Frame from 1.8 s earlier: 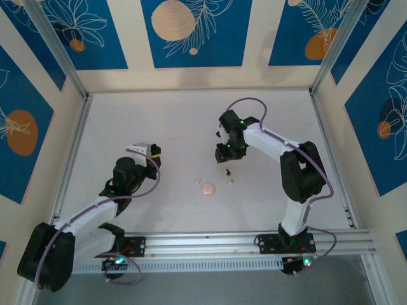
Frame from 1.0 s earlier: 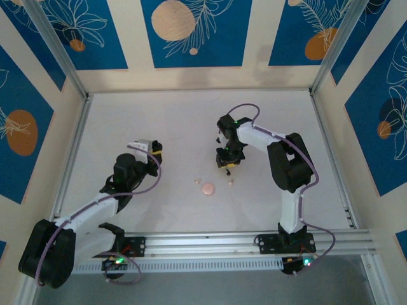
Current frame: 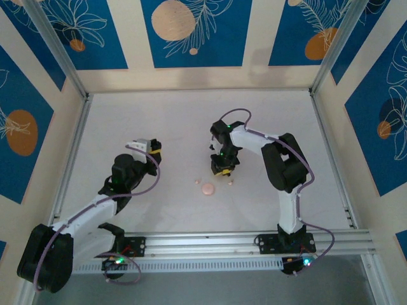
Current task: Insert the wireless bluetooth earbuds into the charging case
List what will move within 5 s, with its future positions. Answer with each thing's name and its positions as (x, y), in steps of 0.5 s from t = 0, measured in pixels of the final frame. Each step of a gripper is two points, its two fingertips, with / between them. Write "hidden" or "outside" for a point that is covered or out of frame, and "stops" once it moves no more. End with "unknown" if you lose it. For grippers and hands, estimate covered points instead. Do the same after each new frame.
black earbud: (228, 174) (226, 175) (226, 175) (225, 175) (225, 175) (225, 175) (225, 175) (224, 175) (222, 172) (221, 170) (220, 169)
black charging case: (156, 145) (156, 145) (157, 145) (158, 146) (159, 146) (160, 146) (160, 146) (164, 147) (174, 153) (185, 158) (194, 162)
robot's left gripper: (156, 150)/(158, 150) (156, 150)/(159, 150) (158, 151)/(161, 151) (158, 151)/(161, 152) (159, 151)/(162, 152) (159, 151)/(162, 152) (159, 151)/(162, 152) (159, 150)/(162, 151) (161, 150)/(163, 151) (179, 159)/(181, 161) (195, 167)/(197, 169)
robot's right gripper: (217, 174)/(223, 173) (223, 170)/(231, 170) (227, 174)/(235, 174) (221, 172)/(229, 173) (224, 171)/(232, 172) (224, 173)/(231, 173) (223, 173)/(229, 174) (222, 174)/(227, 174) (223, 174)/(227, 174) (223, 169)/(226, 169) (219, 159)/(222, 159)

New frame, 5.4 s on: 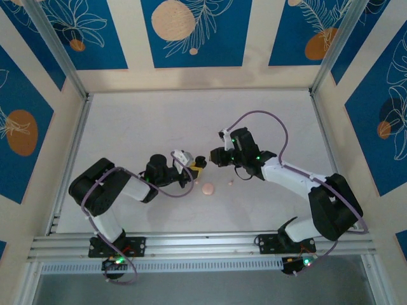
robot's right gripper: (211, 155)/(214, 154) (205, 155)/(208, 154) (205, 155)/(208, 153) (203, 154)/(206, 153) (202, 155)/(206, 153) (200, 157)/(207, 153) (205, 153)/(212, 149) (214, 157)/(218, 155) (211, 159)/(213, 159) (207, 161)/(209, 161) (206, 161)/(207, 161)

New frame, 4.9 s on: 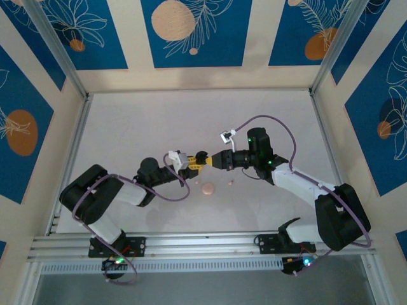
robot's right gripper: (206, 161)/(207, 161) (205, 161)/(205, 161) (202, 160)/(203, 160) (200, 161)/(201, 160) (205, 157)/(207, 155) (211, 150)/(216, 146) (200, 153)/(202, 149) (204, 157)/(205, 153) (210, 154)/(213, 148) (204, 157)/(205, 152) (207, 161)/(208, 155)

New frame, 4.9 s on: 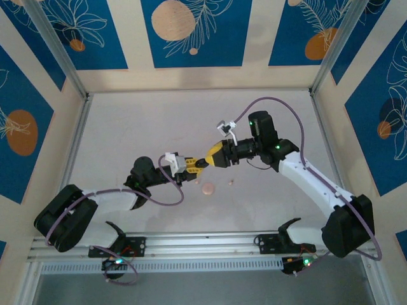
black charging case: (202, 163) (202, 163) (202, 163) (203, 163) (203, 164) (214, 162) (231, 157) (237, 158) (239, 161) (241, 163) (241, 164)
robot's left gripper: (202, 164)/(203, 168) (202, 163)/(203, 166) (202, 164)/(203, 167) (203, 164)/(203, 168) (203, 165)/(204, 168) (199, 156)/(204, 171) (187, 154)/(197, 167) stops
robot's right gripper: (206, 160)/(207, 155) (214, 162)/(217, 151) (213, 167)/(213, 154) (207, 165)/(205, 155) (206, 165)/(205, 160) (213, 163)/(213, 160) (232, 156)/(234, 154) (238, 155)/(240, 154) (239, 158)/(242, 157) (239, 160)/(243, 159) (240, 161)/(245, 160)

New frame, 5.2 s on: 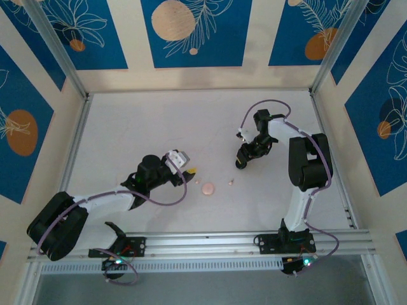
robot's left gripper: (185, 155)/(195, 168) (184, 155)/(195, 168) (183, 155)/(193, 164) (190, 167)/(202, 171) (202, 181)/(213, 184) (204, 184)/(217, 189) (203, 184)/(216, 189) (202, 186)/(215, 191) stops
robot's right gripper: (240, 161)/(246, 160) (240, 160)/(247, 158) (233, 150)/(244, 146) (244, 152)/(255, 153) (243, 154)/(252, 156) (242, 155)/(252, 157) (243, 156)/(253, 158) stops

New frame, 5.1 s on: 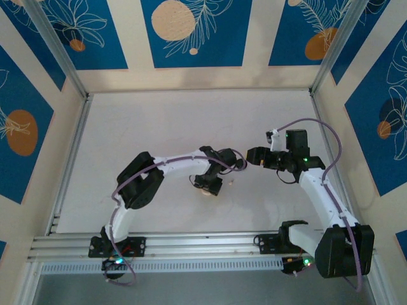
robot's left gripper: (203, 188)/(212, 192) (199, 183)/(207, 189) (202, 186)/(206, 195) (206, 187)/(208, 196) (206, 187)/(208, 196) (206, 186)/(209, 196) (205, 186)/(208, 195) (200, 175)/(206, 192) (193, 169)/(196, 184) (198, 178)/(196, 192) (199, 184)/(197, 196)
robot's right gripper: (246, 155)/(255, 157) (244, 155)/(252, 158) (233, 169)/(238, 170) (217, 186)/(221, 187) (210, 187)/(215, 188) (208, 190)/(212, 191) (206, 191)/(209, 191) (211, 185)/(213, 184) (214, 185)/(215, 182) (213, 195)/(212, 191) (209, 192)/(208, 189)

